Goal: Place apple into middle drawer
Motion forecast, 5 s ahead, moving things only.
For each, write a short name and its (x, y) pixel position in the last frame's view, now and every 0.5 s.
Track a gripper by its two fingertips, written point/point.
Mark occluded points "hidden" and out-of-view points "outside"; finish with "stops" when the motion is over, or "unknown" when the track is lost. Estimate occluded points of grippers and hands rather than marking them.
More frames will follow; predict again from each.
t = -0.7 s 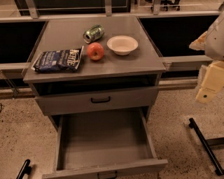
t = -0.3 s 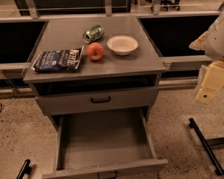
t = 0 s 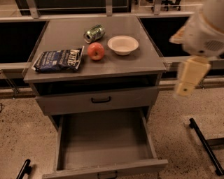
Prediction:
red apple: (95, 51) (95, 51) (95, 51) (95, 51) (95, 51) (95, 51) (95, 51) (95, 51) (95, 51) (95, 52) (98, 48)
robot gripper: (180, 97)/(170, 41) (156, 97)/(142, 38) (146, 95)/(128, 38) (135, 89)/(116, 37) (112, 73)/(92, 33) (112, 71)/(93, 33) (111, 65)/(96, 31) (108, 64)/(96, 33) (102, 63)/(93, 34) (97, 61)/(94, 44) (100, 57)/(96, 40)

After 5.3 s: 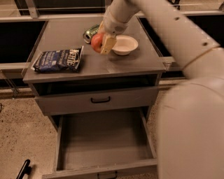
red apple: (100, 43) (96, 49) (90, 64) (89, 69) (86, 82) (89, 110) (89, 117) (85, 134) (83, 144) stops
robot gripper: (103, 53)/(98, 35) (99, 62)/(92, 40) (93, 77)/(85, 55) (91, 82)/(84, 60) (86, 95)/(83, 73) (89, 123)/(87, 102) (87, 129)/(86, 108) (82, 144)/(83, 126) (80, 154)/(82, 138) stops

